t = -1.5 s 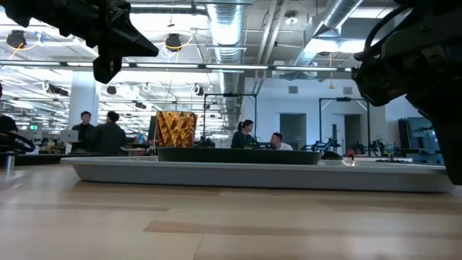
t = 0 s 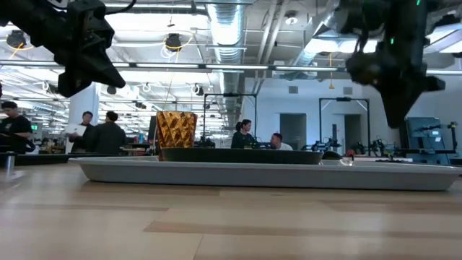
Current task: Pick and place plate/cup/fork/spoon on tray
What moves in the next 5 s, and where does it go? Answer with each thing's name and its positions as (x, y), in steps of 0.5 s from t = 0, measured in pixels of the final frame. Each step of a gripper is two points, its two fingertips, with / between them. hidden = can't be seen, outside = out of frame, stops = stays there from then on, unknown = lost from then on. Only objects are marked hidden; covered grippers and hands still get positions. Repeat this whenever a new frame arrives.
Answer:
robot's left gripper: (123, 87)/(123, 87) (127, 82)/(127, 82) (127, 82)/(127, 82) (128, 82)/(128, 82) (130, 72)/(130, 72) (144, 38)/(144, 38) (153, 50)/(153, 50) (134, 58)/(134, 58) (123, 67)/(123, 67) (128, 70)/(128, 70) (128, 71)/(128, 71)
robot's right gripper: (393, 124)/(393, 124) (381, 160)/(381, 160) (368, 166)/(368, 166) (364, 165)/(364, 165) (364, 151)/(365, 151) (321, 69)/(320, 69) (329, 52)/(329, 52) (348, 51)/(348, 51) (357, 49)/(357, 49) (360, 62)/(359, 63) (361, 72)/(360, 74)

